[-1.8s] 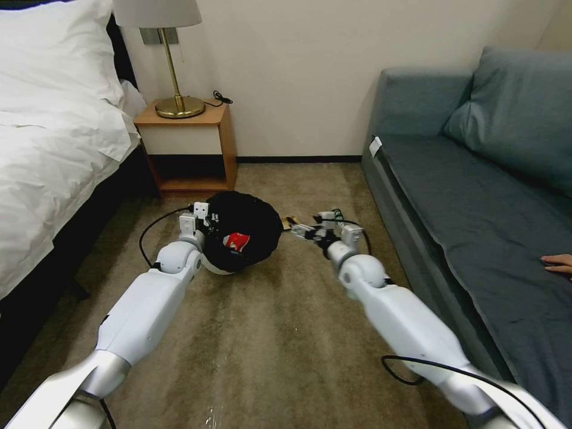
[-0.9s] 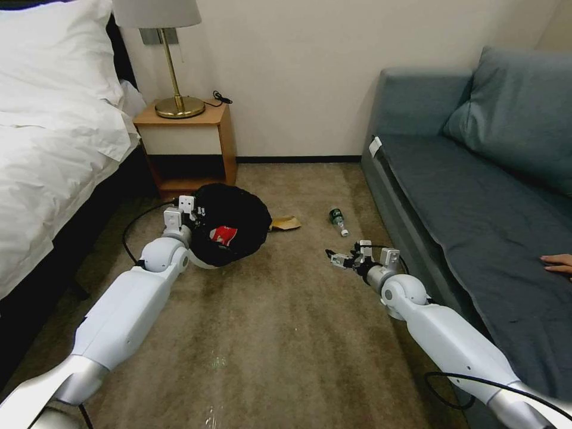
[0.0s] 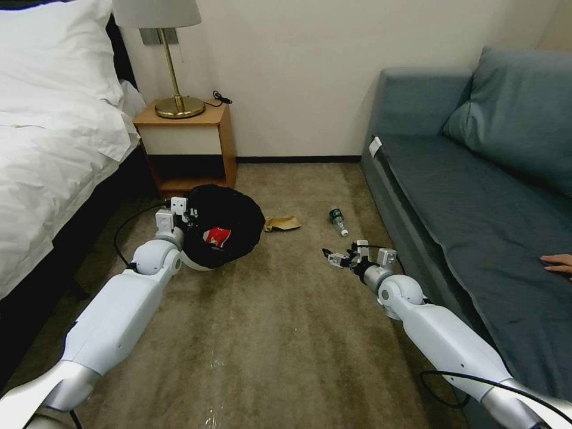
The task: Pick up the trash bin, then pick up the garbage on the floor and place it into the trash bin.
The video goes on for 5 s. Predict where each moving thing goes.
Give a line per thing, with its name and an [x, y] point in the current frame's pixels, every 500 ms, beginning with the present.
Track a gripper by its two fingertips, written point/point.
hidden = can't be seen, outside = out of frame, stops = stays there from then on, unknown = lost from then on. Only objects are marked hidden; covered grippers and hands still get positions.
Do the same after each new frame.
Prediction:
white trash bin with black liner: [222, 227] [223, 226] [220, 227] [217, 229] [214, 230] [214, 230] [215, 230] [215, 233] [213, 236] [211, 242] [206, 240]
brown paper bag: [282, 223] [281, 228] [281, 234] [281, 240] [282, 246] [282, 254] [281, 266] [281, 279] [282, 293] [281, 302] [281, 302]
plastic bottle with green label: [339, 222] [339, 225] [340, 231] [342, 237] [343, 244] [345, 251] hidden hidden hidden hidden [356, 298]
robot's left gripper: [193, 204]/[195, 205] [193, 203]/[195, 203] [191, 202]/[192, 202] [187, 204]/[189, 204] [184, 206]/[186, 206] [185, 206]/[186, 206] [186, 207]/[188, 207] [186, 209]/[188, 209] [184, 213]/[186, 213] [184, 215]/[186, 215] [177, 215]/[179, 216]
robot's right gripper: [348, 251]/[324, 250] [349, 253]/[326, 253] [345, 255]/[321, 254] [334, 256]/[310, 255] [330, 256]/[307, 256] [332, 257]/[309, 256] [332, 258]/[309, 258] [334, 259]/[311, 259] [332, 260]/[309, 261] [328, 265]/[305, 268] [304, 278]/[283, 288]

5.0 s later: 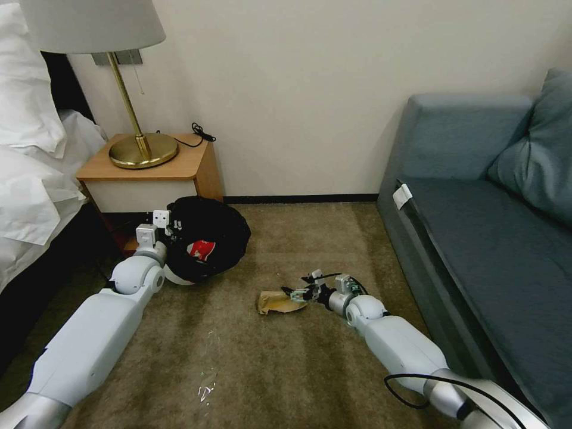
white trash bin with black liner: [206, 240] [205, 241] [203, 243] [198, 249] [194, 254] [191, 257] [191, 257] [191, 258] [191, 258] [201, 256] [213, 251]
brown paper bag: [281, 302] [281, 302] [281, 303] [280, 305] [280, 306] [280, 307] [280, 307] [280, 306] [282, 298] [293, 280] [296, 257]
robot's left gripper: [177, 215]/[179, 216] [174, 216]/[175, 216] [174, 220]/[176, 220] [165, 225]/[166, 225] [160, 232]/[162, 232] [162, 231]/[164, 232] [161, 232]/[163, 232] [161, 233]/[163, 233] [161, 233]/[163, 234] [171, 231]/[173, 231] [185, 228]/[186, 228]
robot's right gripper: [304, 278]/[283, 288] [297, 290]/[279, 303] [289, 290]/[271, 304] [283, 299]/[266, 315] [285, 306]/[267, 323] [283, 308]/[269, 320] [278, 313]/[274, 317] [276, 313]/[276, 313] [281, 306]/[281, 306] [293, 287]/[293, 287] [296, 270]/[296, 270]

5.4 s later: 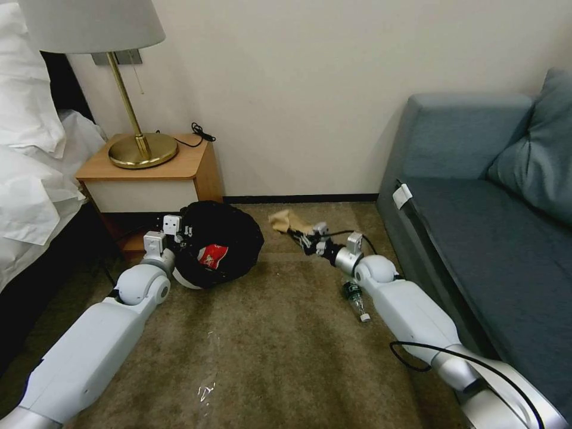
white trash bin with black liner: [217, 245] [222, 242] [225, 240] [227, 239] [226, 240] [226, 240] [223, 241] [223, 242] [229, 248] [228, 252] [228, 255]
brown paper bag: [291, 225] [268, 206] [250, 199] [239, 212] [239, 217] [229, 238] [217, 256] [217, 258] [223, 265] [222, 268] [222, 271]
robot's left gripper: [189, 221]/[191, 221] [193, 218]/[195, 218] [200, 216]/[202, 216] [199, 215]/[201, 215] [197, 216]/[199, 216] [197, 215]/[198, 215] [194, 218]/[196, 218] [193, 217]/[195, 218] [201, 226]/[203, 226] [200, 229]/[202, 229] [201, 232]/[203, 232]
robot's right gripper: [290, 232]/[290, 232] [271, 206]/[271, 206] [246, 199]/[246, 199] [239, 211]/[239, 211] [243, 216]/[231, 220] [245, 237]/[223, 247] [241, 242]/[220, 257] [290, 237]/[267, 246] [342, 267]/[319, 275] [350, 281]/[327, 289] [368, 285]/[344, 292]

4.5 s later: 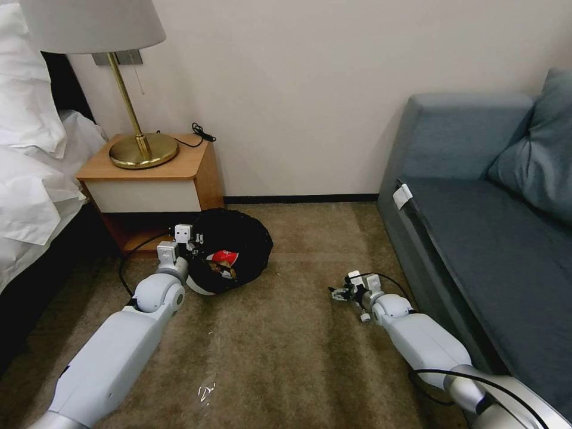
white trash bin with black liner: [228, 252] [228, 255] [228, 258] [227, 258] [228, 256] [230, 255] [233, 253] [237, 250] [240, 248] stops
brown paper bag: [222, 268] [222, 271] [221, 274] [220, 274] [222, 273] [223, 272] [226, 270] [230, 267] [234, 264] stops
plastic bottle with green label: [356, 298] [356, 298] [356, 298] [354, 295] [351, 287] [348, 279] [334, 258] [302, 226] [272, 217] [259, 226] [255, 243]
robot's left gripper: [200, 229]/[202, 229] [201, 232]/[203, 232] [199, 235]/[201, 235] [198, 235]/[199, 235] [198, 233]/[200, 233] [200, 232]/[202, 232] [205, 231]/[207, 231] [209, 227]/[210, 227] [215, 225]/[217, 225] stops
robot's right gripper: [350, 281]/[327, 289] [368, 285]/[344, 292] [366, 292]/[343, 298] [360, 295]/[341, 301] [354, 298]/[347, 300] [353, 292]/[347, 293] [336, 257]/[330, 259] [305, 220]/[298, 223] [270, 217]/[264, 219] [259, 224]/[252, 227] [263, 223]/[248, 228]

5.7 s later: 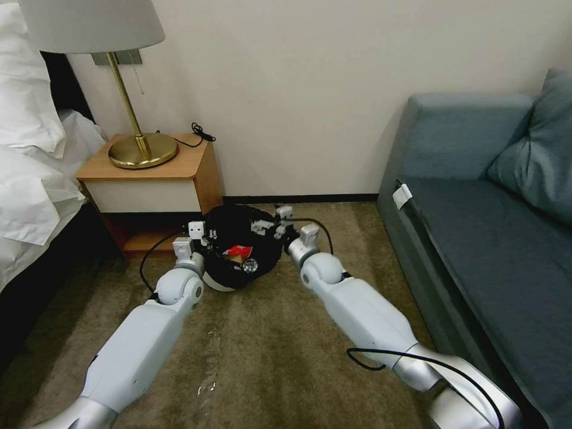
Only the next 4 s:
white trash bin with black liner: [240, 248] [225, 255] [209, 263] [194, 271] [188, 273] [181, 276] stops
plastic bottle with green label: [248, 265] [236, 269] [223, 273] [210, 277] [206, 277] hidden hidden hidden hidden
robot's left gripper: [213, 225]/[215, 225] [187, 231]/[188, 231] [165, 247]/[167, 246] [160, 256]/[162, 256] [151, 266]/[164, 258] [127, 274]/[158, 259] [109, 270]/[146, 257] [84, 233]/[128, 223] unknown
robot's right gripper: [275, 208]/[247, 215] [316, 181]/[288, 181] [332, 185]/[305, 183] [331, 189]/[304, 188] [330, 194]/[304, 192] [328, 195]/[302, 193] [332, 196]/[305, 192] [359, 215]/[333, 207] unknown

